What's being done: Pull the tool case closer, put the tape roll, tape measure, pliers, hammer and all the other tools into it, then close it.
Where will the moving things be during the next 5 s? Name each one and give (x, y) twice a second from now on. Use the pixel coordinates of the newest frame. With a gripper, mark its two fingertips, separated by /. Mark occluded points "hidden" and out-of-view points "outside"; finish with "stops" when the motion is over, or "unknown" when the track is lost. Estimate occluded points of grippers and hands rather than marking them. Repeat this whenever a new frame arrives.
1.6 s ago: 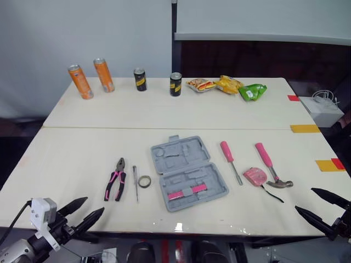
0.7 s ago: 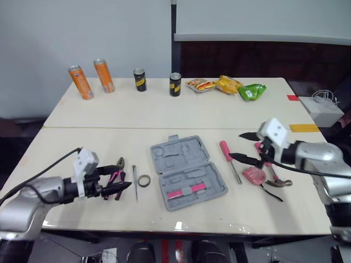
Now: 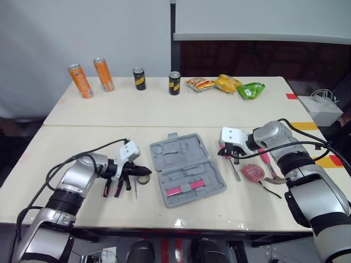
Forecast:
grey tool case: (188, 170) (189, 173) (190, 175) (191, 177) (192, 179) (192, 180) (191, 179) (190, 181) (192, 186) (196, 194) (198, 202)
left gripper: (149, 170)/(152, 173) (154, 172)/(156, 174) (158, 173)/(160, 175) (161, 175)/(162, 177) (162, 177)/(163, 179) (162, 178)/(163, 180) (161, 178)/(162, 180) (160, 178)/(161, 180) (162, 181)/(164, 183) (166, 188)/(167, 190) (167, 195)/(168, 197)
right gripper: (219, 152)/(217, 154) (216, 156)/(215, 159) (214, 161)/(213, 163) (215, 166)/(214, 169) (220, 173)/(219, 175) (219, 173)/(219, 175) (215, 170)/(214, 172) (213, 172)/(212, 173) (218, 181)/(217, 182) (223, 189)/(222, 191) (226, 197)/(225, 198)

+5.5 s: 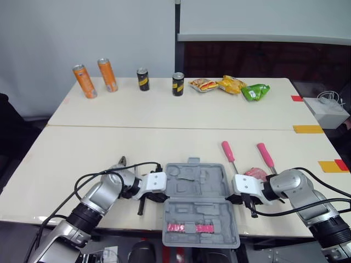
black tape roll: hidden (144, 181) (144, 181) (144, 183) (144, 183) (145, 182) (145, 181) (145, 182) (145, 182) (148, 179) (167, 164)
pink tape measure: (257, 176) (255, 176) (255, 176) (255, 178) (256, 178) (256, 178) (257, 178) (258, 178) (259, 178) (260, 179) (262, 180)
left gripper: (168, 196)/(169, 198) (160, 183)/(161, 185) (126, 184)/(132, 191) (93, 204)/(108, 214) (100, 200)/(111, 211) (117, 190)/(122, 203) (134, 180)/(132, 194) (141, 179)/(138, 190) (146, 179)/(142, 187) (150, 177)/(147, 183) (171, 163)/(167, 168)
right gripper: (227, 197)/(225, 199) (239, 185)/(238, 187) (265, 183)/(259, 190) (306, 204)/(290, 217) (294, 197)/(281, 216) (267, 182)/(263, 207) (241, 167)/(244, 198) (235, 167)/(240, 198) (236, 169)/(239, 201) (238, 170)/(240, 201) (248, 171)/(245, 200)

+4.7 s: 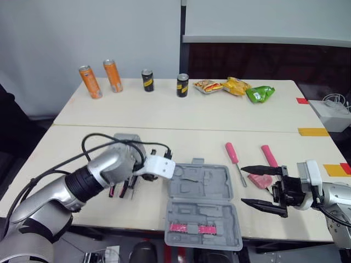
black tape roll: (150, 176) (179, 156) (180, 164) (181, 170) (181, 171) stops
pink tape measure: (261, 179) (264, 181) stops
left gripper: (153, 174)/(150, 180) (183, 155)/(178, 161) (183, 163)/(179, 168) (183, 168)/(179, 173) (184, 169)/(179, 174) (183, 167)/(177, 172) (181, 162)/(176, 169) (181, 162)/(181, 169) (181, 163)/(182, 169) (182, 164)/(182, 168) (182, 161)/(183, 172)
right gripper: (240, 169)/(241, 199) (254, 172)/(247, 201) (249, 169)/(241, 197) (247, 167)/(238, 196) (256, 168)/(245, 197) (263, 170)/(251, 197) (261, 171)/(249, 198) (258, 172)/(247, 199) stops

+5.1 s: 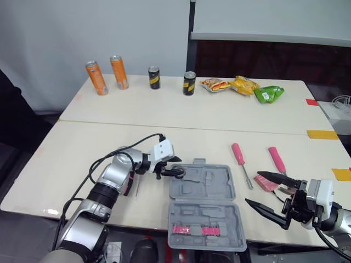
pink tape measure: (267, 181) (267, 181) (265, 181) (262, 179) (262, 180) (260, 179) (260, 179) (259, 179) (259, 179) (259, 181) (259, 199)
left gripper: (182, 161)/(184, 173) (182, 164)/(184, 174) (176, 163)/(179, 172) (158, 158)/(165, 166) (123, 174)/(137, 188) (94, 207)/(113, 219) (134, 176)/(143, 202) (140, 175)/(147, 203) (146, 173)/(151, 204) (150, 173)/(154, 206) (150, 181)/(153, 215)
right gripper: (257, 172)/(245, 199) (256, 172)/(244, 199) (254, 167)/(241, 191) (252, 154)/(235, 173) (268, 165)/(250, 181) (311, 210)/(292, 224) (288, 184)/(268, 194) (279, 185)/(266, 192) (270, 187)/(264, 191) (265, 191)/(263, 192) (259, 210)/(258, 212)

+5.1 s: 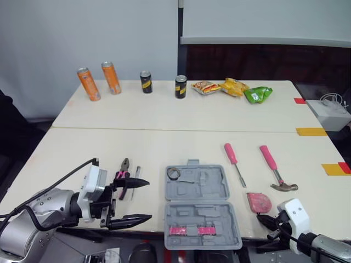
pink tape measure: (259, 203) (259, 214) (258, 214) (258, 214) (257, 213) (257, 212) (252, 205) (232, 183) (221, 171) (213, 172) (209, 171)
left gripper: (150, 183)/(152, 216) (149, 184)/(151, 217) (147, 185)/(148, 220) (135, 190)/(134, 224) (135, 192)/(134, 227) (135, 191)/(134, 226) (134, 188)/(135, 221) (130, 176)/(134, 206) (126, 173)/(132, 200) (125, 175)/(133, 202) (124, 175)/(133, 202)
right gripper: (258, 214)/(257, 215) (262, 225)/(259, 228) (269, 213)/(263, 228) (264, 194)/(267, 221) (255, 198)/(259, 224) (252, 199)/(255, 224) (248, 195)/(249, 217) (231, 174)/(230, 193) (221, 163)/(219, 180) (213, 164)/(210, 181) (208, 162)/(205, 178)

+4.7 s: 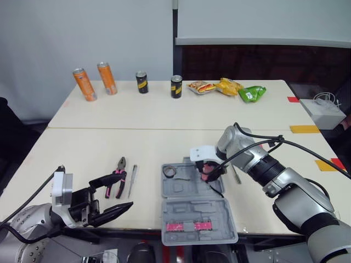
left gripper: (124, 175)/(133, 203) (124, 175)/(133, 202) (124, 175)/(133, 202) (122, 174)/(132, 201) (121, 174)/(131, 200) (121, 172)/(130, 197) (118, 172)/(129, 192) (99, 188)/(113, 203) (80, 203)/(96, 215) (92, 172)/(111, 180) (107, 167)/(117, 168)
right gripper: (210, 164)/(207, 181) (207, 161)/(204, 176) (205, 158)/(202, 171) (203, 158)/(201, 167) (203, 159)/(201, 165) (206, 162)/(203, 166) (212, 156)/(207, 161) (251, 175)/(241, 184) (294, 200)/(277, 215) (259, 165)/(247, 187) (238, 153)/(235, 182)

